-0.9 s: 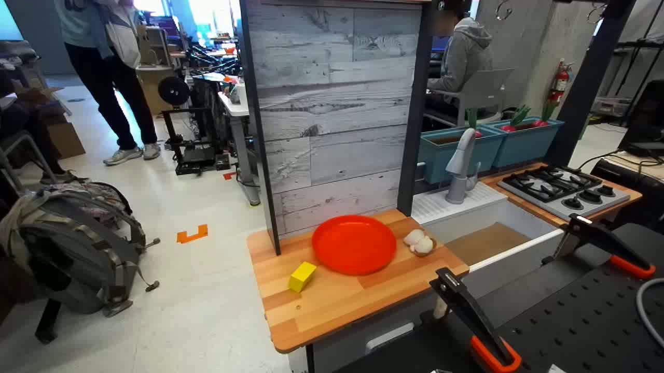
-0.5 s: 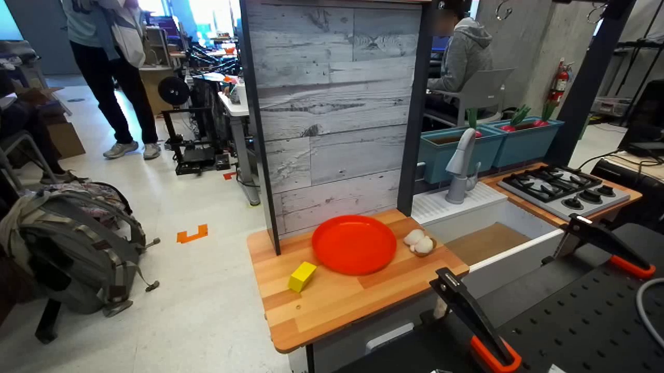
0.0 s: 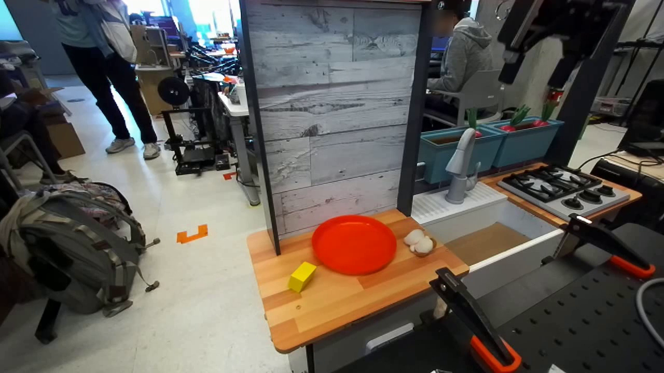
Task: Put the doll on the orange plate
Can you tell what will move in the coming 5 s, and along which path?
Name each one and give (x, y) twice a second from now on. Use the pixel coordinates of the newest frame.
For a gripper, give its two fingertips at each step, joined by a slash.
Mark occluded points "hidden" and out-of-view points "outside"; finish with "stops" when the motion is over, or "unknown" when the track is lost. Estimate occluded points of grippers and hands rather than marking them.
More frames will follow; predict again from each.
small white and brown plush doll: (419, 242) (419, 242) (419, 242) (419, 242) (421, 241) (425, 238) (424, 228) (414, 211) (395, 222) (376, 233) (362, 241)
gripper: (554, 87)/(508, 84) (509, 181)/(467, 188) (485, 225)/(445, 234) (464, 232)/(427, 241) (451, 234)/(415, 242) (437, 240)/(419, 244) (428, 238)/(422, 239) (416, 214)/(409, 214) (386, 213)/(380, 215) (368, 236)/(362, 238) (374, 241)/(352, 247)

